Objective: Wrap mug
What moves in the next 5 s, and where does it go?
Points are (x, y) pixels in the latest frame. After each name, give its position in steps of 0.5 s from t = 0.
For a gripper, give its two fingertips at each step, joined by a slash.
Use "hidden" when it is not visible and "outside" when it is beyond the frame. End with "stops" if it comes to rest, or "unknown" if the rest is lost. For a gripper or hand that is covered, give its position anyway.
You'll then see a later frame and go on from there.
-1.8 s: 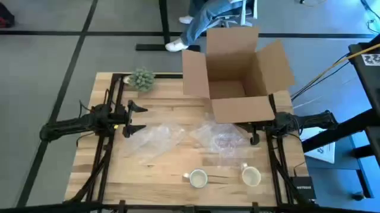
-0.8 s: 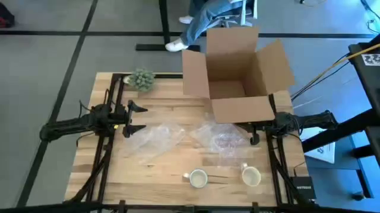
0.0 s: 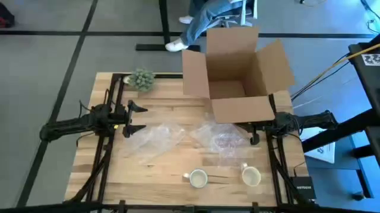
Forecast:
right gripper: (234, 123)/(235, 109) (234, 123)/(235, 109) (234, 123)/(235, 109) (235, 122)/(236, 108) (240, 118)/(243, 105) (238, 122)/(240, 108) (235, 124)/(236, 109) stops

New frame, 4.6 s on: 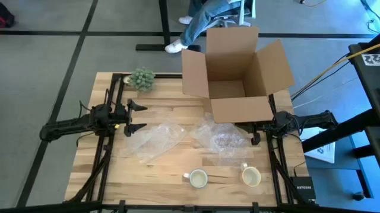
clear bubble wrap sheet: (154, 142) (154, 142) (154, 142) (154, 142) (154, 142) (154, 142) (154, 142) (154, 142) (152, 148) (149, 154) (148, 157)
left gripper: (147, 124)/(148, 108) (144, 119)/(146, 105) (140, 122)/(145, 108) (145, 126)/(147, 112) (150, 129)/(149, 116) (153, 137)/(153, 124) (157, 142)/(160, 129) (155, 143)/(157, 135) (150, 153)/(151, 149) (144, 161)/(146, 158) (141, 165)/(143, 161)
right gripper: (234, 124)/(235, 109) (234, 124)/(235, 109) (236, 123)/(237, 109) (236, 123)/(237, 109) (237, 123)/(238, 108) (236, 123)/(237, 109) (233, 124)/(235, 109) (228, 129)/(231, 117) (200, 145)/(199, 134) (176, 149)/(176, 138) (165, 150)/(166, 141)

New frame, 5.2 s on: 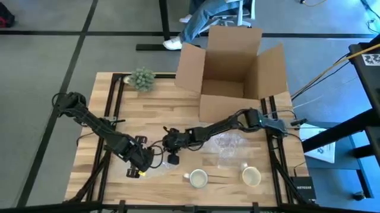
white mug with dark rim: (198, 179) (198, 179) (198, 179) (198, 179) (198, 179) (198, 179) (198, 179) (205, 179) stops
clear bubble wrap sheet: (148, 158) (142, 170) (147, 172) (151, 171) (156, 170) (153, 164) stops
left gripper: (140, 166)/(142, 162) (138, 179)/(139, 175) (145, 180)/(146, 175) (146, 172)/(148, 162) (148, 149)/(148, 137) (151, 133)/(149, 121) (151, 125)/(149, 115) (151, 125)/(149, 114) (151, 125)/(149, 114) (151, 125)/(149, 114) (151, 128)/(151, 120)
right gripper: (163, 151)/(164, 144) (167, 139)/(167, 135) (166, 136)/(167, 133) (168, 137)/(168, 133) (173, 142)/(173, 138) (175, 160)/(175, 154) (176, 164)/(176, 159) (183, 163)/(183, 157) (182, 167)/(181, 157) (182, 167)/(180, 154) (197, 170)/(196, 157)

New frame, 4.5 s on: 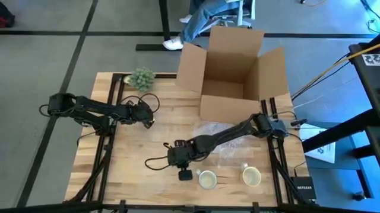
white mug with dark rim: (207, 180) (207, 180) (207, 180) hidden hidden hidden (161, 145) (159, 140) (157, 137) stops
left gripper: (151, 125)/(149, 114) (151, 128)/(151, 120) (152, 131)/(153, 123) (156, 131)/(152, 123) (156, 133)/(153, 126) (155, 137)/(152, 130) (151, 137)/(149, 131) (150, 136)/(147, 129) stops
right gripper: (182, 167)/(180, 154) (197, 170)/(196, 157) (209, 175)/(208, 162) (209, 178)/(208, 169) (206, 177)/(206, 171) (195, 168)/(195, 163) (171, 150)/(171, 145) (163, 141)/(164, 137) (162, 138)/(163, 133) (161, 137)/(163, 130) (161, 136)/(163, 127)

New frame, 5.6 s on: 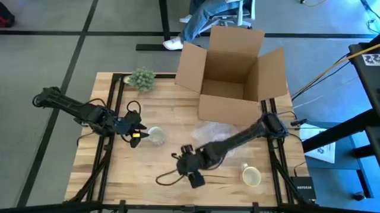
clear bubble wrap sheet: (153, 163) (153, 163) (153, 163) (154, 159) (156, 155) (157, 150) (156, 144) stops
left gripper: (150, 135)/(147, 128) (150, 135)/(147, 128) (150, 135)/(148, 128) (152, 138)/(150, 131) (155, 142)/(153, 135) (156, 143)/(154, 135) (155, 137)/(153, 130) (156, 137)/(156, 130) (155, 143)/(157, 136) stops
right gripper: (188, 170)/(183, 157) (195, 181)/(190, 169) (195, 184)/(192, 177) (189, 175)/(188, 170) (182, 162)/(181, 158) (174, 149)/(174, 145) (168, 137)/(169, 133) (168, 136)/(169, 132) (168, 136)/(169, 131) (168, 132)/(169, 123) (168, 129)/(170, 118)

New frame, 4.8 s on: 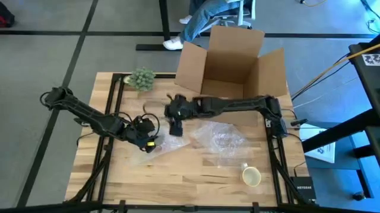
left gripper: (156, 143)/(158, 137) (154, 143)/(156, 137) (149, 143)/(152, 136) (144, 149)/(144, 142) (150, 146)/(151, 138) (157, 144)/(159, 135) (161, 146)/(162, 138) (159, 144)/(160, 135) (149, 150)/(150, 142) (141, 156)/(143, 148) (149, 153)/(149, 144)
right gripper: (169, 124)/(170, 112) (167, 140)/(168, 128) (166, 142)/(167, 134) (166, 142)/(167, 136) stops

